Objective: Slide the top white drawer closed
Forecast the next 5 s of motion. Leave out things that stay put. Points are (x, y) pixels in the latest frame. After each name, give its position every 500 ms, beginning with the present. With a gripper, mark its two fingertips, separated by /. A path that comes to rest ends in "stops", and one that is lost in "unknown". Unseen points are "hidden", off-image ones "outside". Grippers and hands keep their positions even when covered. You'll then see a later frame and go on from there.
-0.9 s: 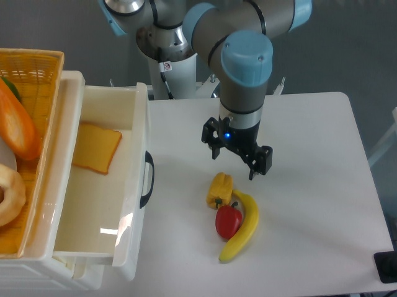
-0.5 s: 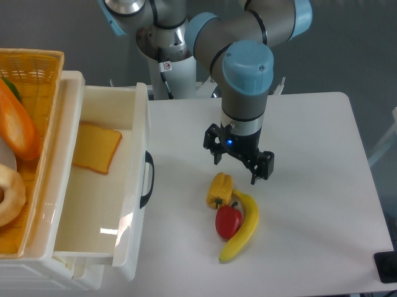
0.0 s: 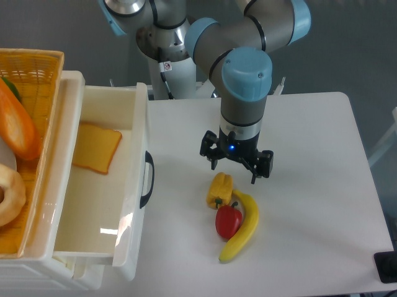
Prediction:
white drawer with black handle: (105, 178) (105, 178) (105, 178) (105, 178) (105, 178) (105, 178) (103, 178) (96, 177) (84, 177) (71, 176) (61, 176)
gripper: (252, 180)/(216, 167) (245, 179)/(208, 171) (246, 182)/(209, 175) (228, 188)/(191, 185) (213, 191)/(177, 188) (207, 192)/(171, 188) (202, 193)/(166, 188) (196, 191)/(160, 186) (184, 193)/(148, 186) (171, 194)/(135, 186) (160, 196)/(124, 186)

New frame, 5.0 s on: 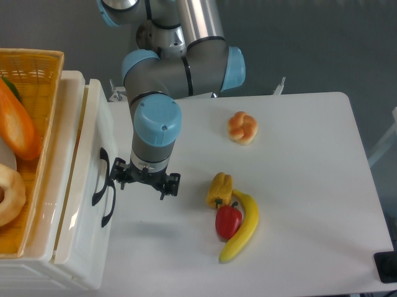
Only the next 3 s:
gripper: (160, 196)/(124, 186) (159, 196)/(123, 187) (157, 197)/(121, 187) (163, 197)/(127, 187) (206, 195)/(169, 187) (257, 175)/(222, 158) (299, 145)/(266, 125)

